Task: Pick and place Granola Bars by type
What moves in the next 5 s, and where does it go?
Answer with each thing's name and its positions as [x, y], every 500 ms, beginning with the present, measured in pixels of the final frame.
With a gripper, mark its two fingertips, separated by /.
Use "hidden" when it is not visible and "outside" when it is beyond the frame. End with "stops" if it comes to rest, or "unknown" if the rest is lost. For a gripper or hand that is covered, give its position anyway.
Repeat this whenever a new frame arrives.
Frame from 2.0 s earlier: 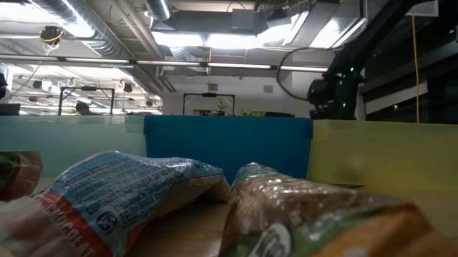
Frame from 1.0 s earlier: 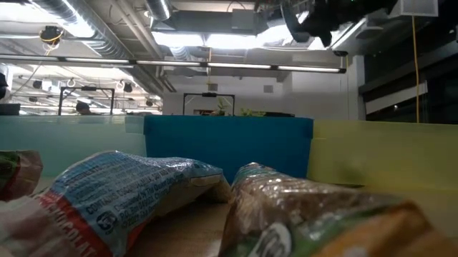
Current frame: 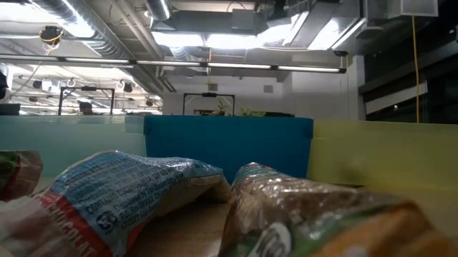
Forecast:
slim blue-grey granola bar: hidden hidden hidden hidden hidden hidden [198, 6] [158, 18] [149, 41] [153, 87] hidden
robot's left gripper: outside outside outside outside outside outside outside outside [168, 14]/[168, 14] [160, 96]/[160, 96] [148, 116]/[148, 116]
robot's right gripper: outside outside outside outside outside outside [284, 13]/[286, 17] [298, 30]/[300, 34] [309, 22]/[311, 27] [307, 22]/[310, 28] [305, 19]/[307, 25]

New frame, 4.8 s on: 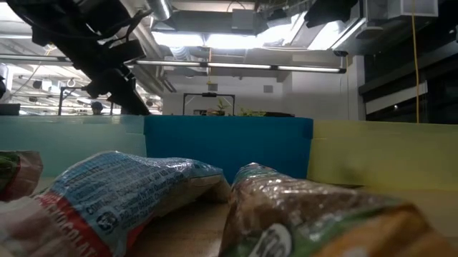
green and red granola bar: [13, 174] [13, 174] [13, 174] [13, 174] [13, 174] [13, 174] [13, 174] [13, 174] [13, 174] [14, 175] [18, 152]
robot's left gripper: [150, 114]/[150, 114] [135, 131]/[134, 132] [120, 134]/[116, 133] [134, 98]/[123, 96] [112, 31]/[91, 11] outside outside outside outside outside outside

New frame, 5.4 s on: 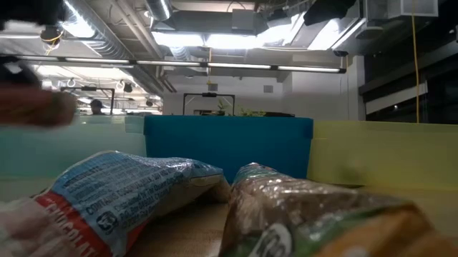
green and red granola bar: [25, 106] [111, 9] [143, 31] [188, 11] [220, 24] [220, 59] hidden hidden hidden hidden hidden
robot's left gripper: outside [100, 19]/[99, 17] [135, 39]/[135, 38] [180, 23]/[180, 22] [213, 32]/[213, 31] [212, 64]/[211, 63] [218, 110]/[218, 110] [225, 123]/[224, 122] [225, 142]/[224, 142] [226, 145]/[224, 144] [222, 144]/[215, 141]
robot's right gripper: [305, 19]/[306, 23] [305, 19]/[306, 23] [305, 19]/[306, 23] [305, 19]/[306, 23] [305, 19]/[306, 24] [305, 20]/[306, 24] [308, 23]/[309, 27] [310, 25]/[310, 29] stops

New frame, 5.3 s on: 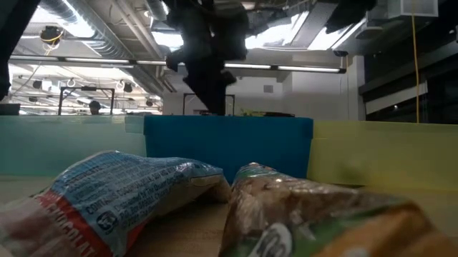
robot's left gripper: [222, 115]/[215, 114] [221, 76]/[217, 74] [218, 57]/[216, 54] [224, 55]/[222, 53] [225, 54]/[223, 51] [225, 54]/[223, 51] [225, 54]/[223, 52] [225, 54]/[223, 52] [225, 54]/[223, 52] [229, 51]/[227, 49] [229, 51]/[227, 49]
robot's right gripper: [326, 28]/[325, 33] [390, 22]/[383, 30] outside outside outside outside outside outside outside outside [414, 12]/[414, 16]

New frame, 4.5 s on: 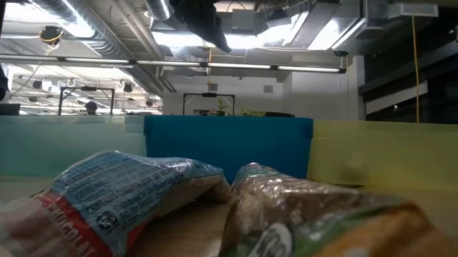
white, blue and orange granola bar: hidden [405, 8] [371, 20] [350, 61] [334, 108] hidden hidden hidden hidden hidden hidden
robot's left gripper: [229, 51]/[227, 49] [229, 51]/[227, 49] [226, 52]/[224, 49] [226, 52]/[224, 49] [226, 52]/[225, 49] [229, 49]/[228, 47] [229, 49]/[228, 47] [229, 50]/[228, 47] [229, 49]/[227, 46] [226, 22]/[223, 17] outside
robot's right gripper: outside [414, 12]/[414, 16] [367, 34]/[367, 37] [354, 82]/[354, 84] [337, 125]/[337, 125] [330, 145]/[330, 145] [329, 153]/[329, 153] [328, 153]/[328, 153] [330, 151]/[330, 151] [323, 103]/[323, 103] [303, 47]/[301, 47]

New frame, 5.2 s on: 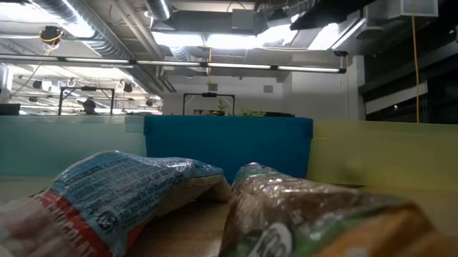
blue and red chocolate granola bar: [111, 200] [111, 200] [111, 200] [110, 202] [110, 201] [107, 199] [98, 161] [89, 106] hidden [188, 2] [190, 9]
robot's left gripper: outside outside outside [181, 104]/outside [138, 171]/[187, 103] [121, 213]/[148, 203] [113, 212]/[119, 212] outside outside outside [212, 36]/[212, 34]
robot's right gripper: [292, 29]/[291, 30] [290, 17]/[288, 21] [288, 13]/[286, 16] [290, 14]/[286, 14] [291, 11]/[287, 11] [291, 10]/[287, 12] [291, 10]/[287, 12] [291, 11]/[287, 12] [292, 12]/[288, 13] [294, 17]/[290, 18] [293, 14]/[289, 17]

